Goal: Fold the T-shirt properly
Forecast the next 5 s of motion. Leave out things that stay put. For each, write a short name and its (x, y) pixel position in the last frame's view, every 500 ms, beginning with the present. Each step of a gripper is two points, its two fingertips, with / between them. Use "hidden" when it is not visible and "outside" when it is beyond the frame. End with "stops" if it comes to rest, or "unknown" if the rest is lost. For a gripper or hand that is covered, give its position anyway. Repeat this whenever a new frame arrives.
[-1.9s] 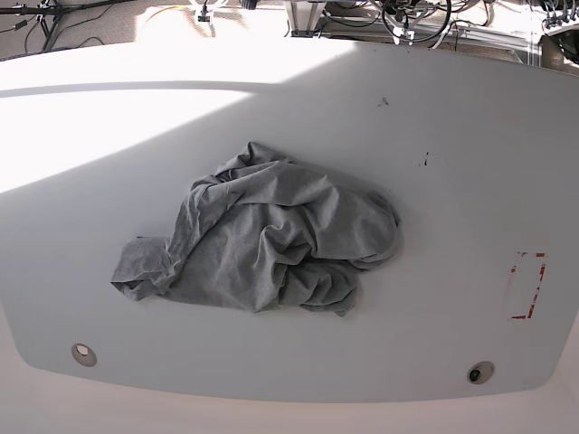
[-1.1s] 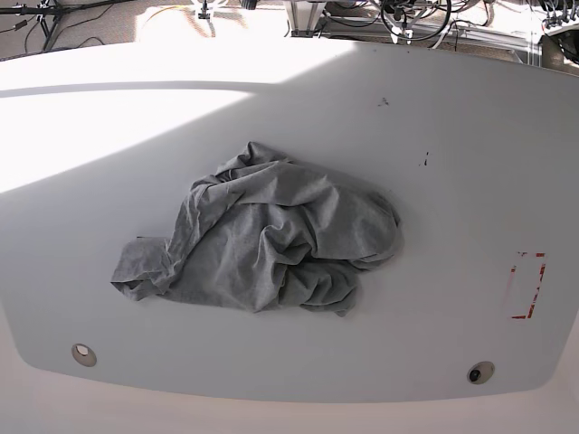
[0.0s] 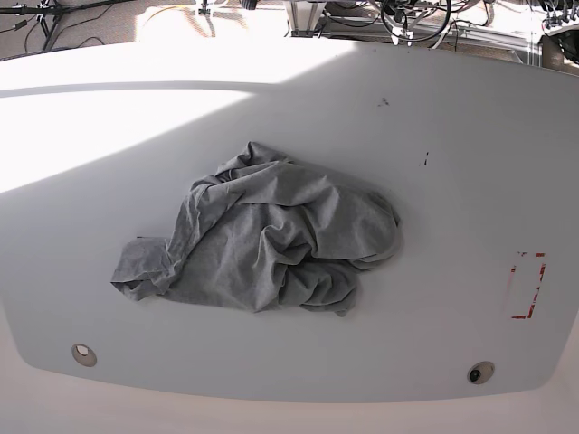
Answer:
robot's left gripper: (389, 17)/(388, 17) (389, 17)/(387, 17) (389, 17)/(387, 17) (389, 18)/(388, 18) (390, 18)/(388, 18) (389, 17)/(387, 17) (390, 17)/(388, 17) (393, 17)/(391, 17) (396, 17)/(395, 17) (417, 10)/(416, 10) (413, 6)/(411, 6)

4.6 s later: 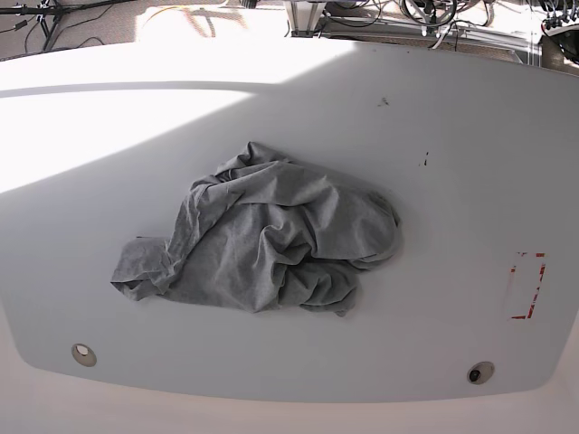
robot's left gripper: (422, 10)/(421, 10) (412, 6)/(411, 5) (414, 10)/(413, 10) (419, 13)/(418, 13) (417, 9)/(416, 8) outside outside outside outside outside (436, 3)/(435, 3)

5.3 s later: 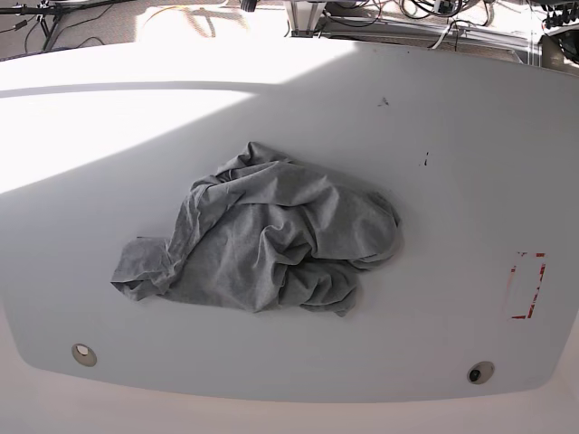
robot's left gripper: (435, 5)/(434, 4) (429, 13)/(428, 12) (430, 18)/(429, 18) (432, 25)/(430, 24) (434, 34)/(433, 34) (426, 41)/(424, 41) (427, 67)/(426, 66) (430, 63)/(428, 63) (430, 57)/(429, 57) (432, 24)/(430, 23) (432, 22)/(431, 22)
robot's right gripper: outside outside outside outside outside outside outside (178, 44)/(173, 43) (171, 36)/(165, 36) outside outside

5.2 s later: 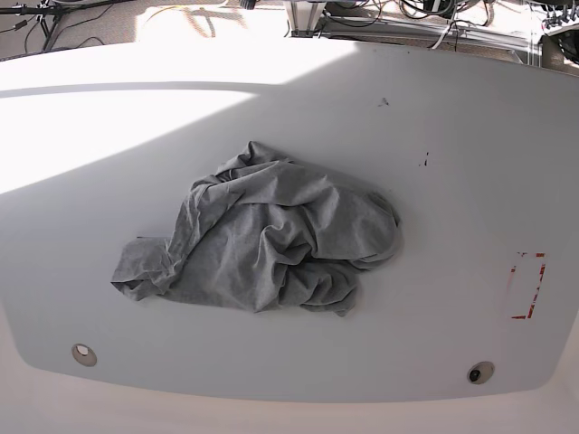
robot's left gripper: (431, 20)/(430, 19) (432, 22)/(431, 22) (444, 46)/(443, 46) (453, 75)/(432, 69) (460, 113)/(428, 105) (461, 156)/(427, 151) (463, 170)/(428, 165) (462, 171)/(428, 166) (462, 169)/(427, 164) (462, 171)/(427, 167) (460, 194)/(427, 190)
robot's right gripper: outside outside (157, 4)/(151, 4) (155, 57)/(137, 56) (154, 123)/(130, 121) (152, 213)/(124, 208) (182, 251)/(141, 245) (179, 289)/(141, 283) (159, 297)/(123, 288) (177, 285)/(143, 276) (160, 276)/(157, 275)

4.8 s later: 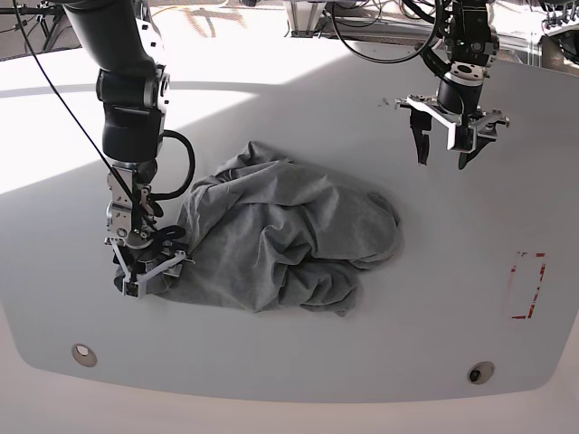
grey T-shirt: (271, 236) (272, 235) (270, 234) (264, 234) (257, 234) (256, 232) (269, 270) (282, 308) (305, 357) (317, 392) (318, 405)
robot's left gripper: (461, 176)/(427, 172) (440, 212)/(409, 211) (407, 213)/(378, 212) (386, 227)/(358, 226) (353, 235)/(352, 234) (368, 225)/(366, 224) (433, 269)/(432, 268) (496, 312)/(494, 312) (541, 384)/(539, 385) outside/(577, 432) outside
robot's right gripper: (173, 280)/(146, 272) (157, 276)/(153, 275) (157, 282)/(154, 282) (153, 290)/(149, 290) (154, 284)/(150, 283) (144, 289)/(140, 289) (117, 338)/(113, 337) (97, 393)/(92, 392) outside outside outside

